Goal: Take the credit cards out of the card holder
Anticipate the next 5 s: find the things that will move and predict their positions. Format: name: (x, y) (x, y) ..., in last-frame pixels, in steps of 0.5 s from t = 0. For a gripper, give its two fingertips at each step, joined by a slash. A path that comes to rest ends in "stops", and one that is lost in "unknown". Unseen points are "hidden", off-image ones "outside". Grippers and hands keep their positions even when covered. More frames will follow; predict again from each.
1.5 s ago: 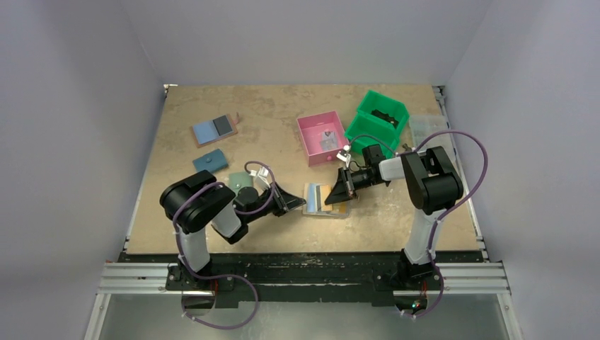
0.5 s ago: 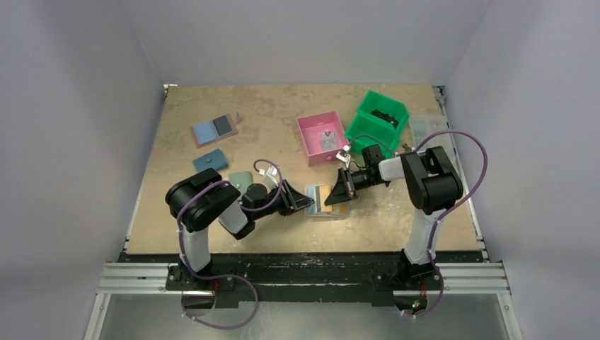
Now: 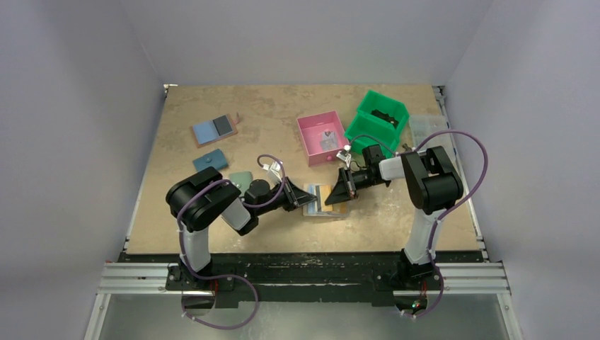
gold card with black stripe: (325, 198) (325, 199) (324, 199) (323, 199) (332, 180) (352, 148) (360, 142) (363, 147) hidden hidden hidden
robot's left gripper: (316, 198)/(316, 197) (313, 200)/(314, 199) (311, 200)/(312, 200) (304, 202)/(305, 202) (298, 198)/(300, 197) (272, 173)/(292, 171) (268, 173)/(290, 174) (267, 176)/(290, 176) (268, 175)/(290, 175) (269, 174)/(291, 174) (275, 178)/(294, 177)
robot's right gripper: (325, 202)/(325, 202) (325, 202)/(325, 203) (325, 202)/(325, 202) (327, 200)/(327, 201) (337, 183)/(337, 183) (358, 150)/(358, 150) (383, 130)/(383, 130) (372, 152)/(373, 152) (379, 147)/(379, 147) (366, 151)/(372, 146) (358, 153)/(362, 148)

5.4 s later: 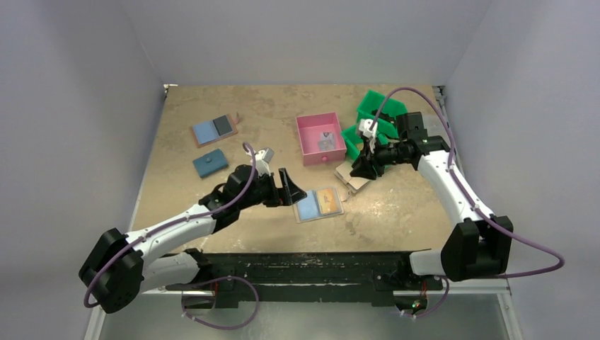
robot's left gripper: (287, 194)/(305, 194) (294, 196)/(313, 197) (311, 199)/(325, 199) (311, 200)/(324, 200) (296, 198)/(313, 195) (300, 201)/(313, 198) (309, 200)/(319, 198) (312, 202)/(319, 200) (316, 202)/(319, 201) (313, 203)/(313, 203) (311, 200)/(312, 200)
robot's right gripper: (351, 174)/(353, 166) (351, 185)/(351, 173) (350, 196)/(350, 184) (337, 192)/(338, 190) (336, 196)/(338, 193) (337, 193)/(338, 191) (336, 192)/(337, 192) (334, 196)/(334, 196) (331, 197)/(331, 196) (329, 200)/(329, 199) (328, 199)/(330, 192)

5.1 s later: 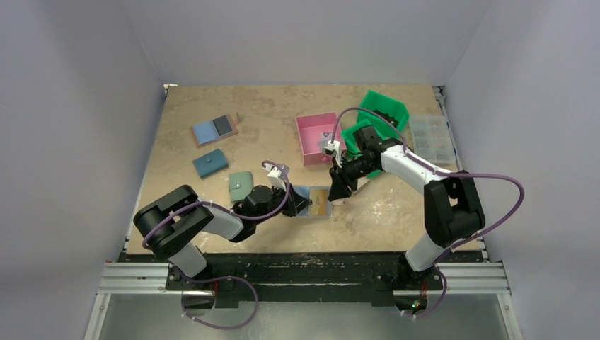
open card holder with blue sleeves: (312, 202) (312, 204) (311, 206) (311, 207) (311, 208) (311, 207) (312, 209) (312, 213) (312, 218) stops
gold credit card: (319, 202) (319, 205) (320, 209) (320, 210) (321, 212) (320, 213) (322, 216) (320, 218) (315, 222) stops
robot's left gripper: (310, 200)/(311, 201) (309, 203)/(310, 203) (311, 206)/(312, 207) (312, 208)/(313, 209) (314, 209)/(314, 209) (313, 210)/(314, 210) (314, 211)/(317, 214) (317, 213)/(317, 214) (308, 210)/(309, 211) (306, 209)/(308, 211) (303, 205)/(309, 207)
robot's right gripper: (329, 199)/(330, 191) (329, 198)/(331, 190) (331, 201)/(333, 190) (328, 203)/(330, 193) (327, 209)/(328, 198) (327, 209)/(326, 207) (327, 212)/(327, 208) (330, 214)/(329, 210) (329, 216)/(328, 209) (328, 216)/(327, 209) (324, 218)/(323, 216)

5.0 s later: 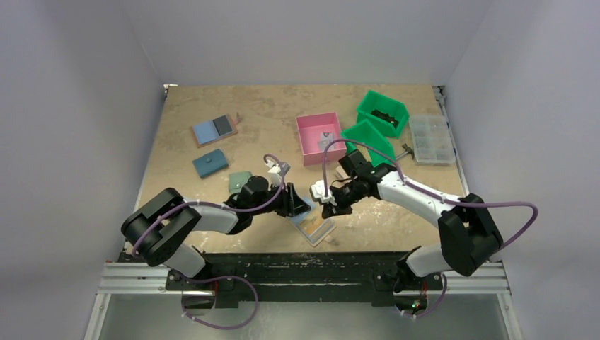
open card holder with blue sleeves: (310, 221) (310, 221) (310, 221) (310, 221) (310, 221) (307, 219) (302, 209) stops
robot's right gripper: (322, 218)/(322, 216) (317, 222)/(317, 221) (319, 227)/(318, 224) (318, 225)/(317, 222) (318, 225)/(317, 222) (323, 214)/(320, 204) (320, 217)/(319, 202) (320, 222)/(318, 207) (318, 219)/(317, 214) stops

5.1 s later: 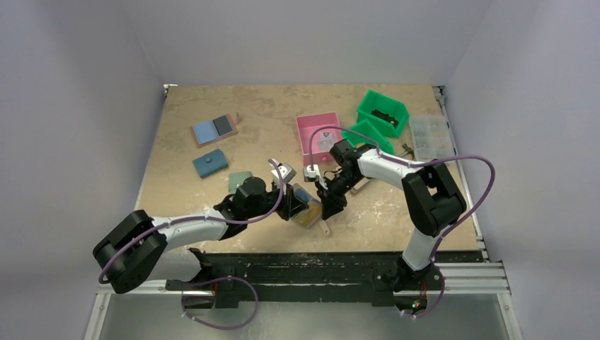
gold credit card: (308, 214) (303, 218) (298, 216) (293, 209) (291, 204) (295, 206) (300, 208) (309, 211) (315, 212) (324, 200) (351, 168)
robot's left gripper: (307, 205)/(308, 206) (301, 209)/(302, 209) (295, 209)/(295, 209) (291, 201)/(292, 202) (283, 196)/(283, 196) (287, 197)/(287, 197) (295, 199)/(296, 200) (306, 203)/(306, 204) (311, 204)/(312, 204) (296, 194)/(307, 202) (271, 193)/(290, 201)
robot's right gripper: (322, 218)/(321, 214) (318, 221)/(317, 218) (319, 223)/(318, 219) (320, 223)/(319, 220) (321, 221)/(321, 218) (328, 207)/(329, 198) (329, 204)/(327, 193) (327, 209)/(323, 199) (319, 216)/(318, 213) (324, 210)/(324, 209) (361, 163)/(361, 163)

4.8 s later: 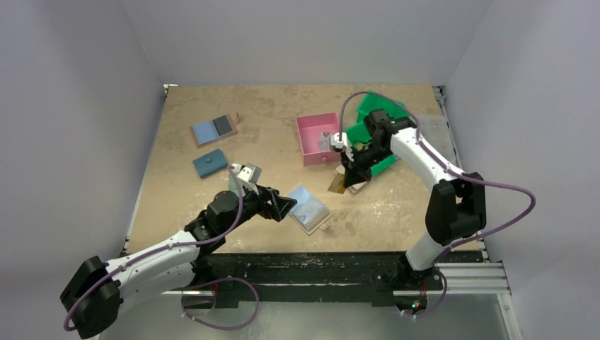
gold credit card: (338, 182) (372, 147) (374, 149) (375, 153) (372, 156) (367, 155) stops
robot's left gripper: (278, 191)/(295, 200) (266, 197)/(286, 204) (263, 198)/(284, 205) (263, 197)/(284, 204) (263, 195)/(284, 202) (263, 193)/(284, 200) (258, 184)/(281, 189) (255, 176)/(280, 181) (254, 172)/(279, 177) (256, 170)/(279, 176) (265, 172)/(285, 180)
robot's right gripper: (344, 185)/(344, 184) (378, 149)/(378, 148) (381, 149)/(381, 148) (381, 155)/(381, 153) (378, 148)/(378, 144) (376, 140)/(377, 136) (368, 142)/(374, 122) (376, 137)/(399, 113) (384, 128)/(411, 111) (387, 128)/(414, 113) (389, 129)/(416, 115)

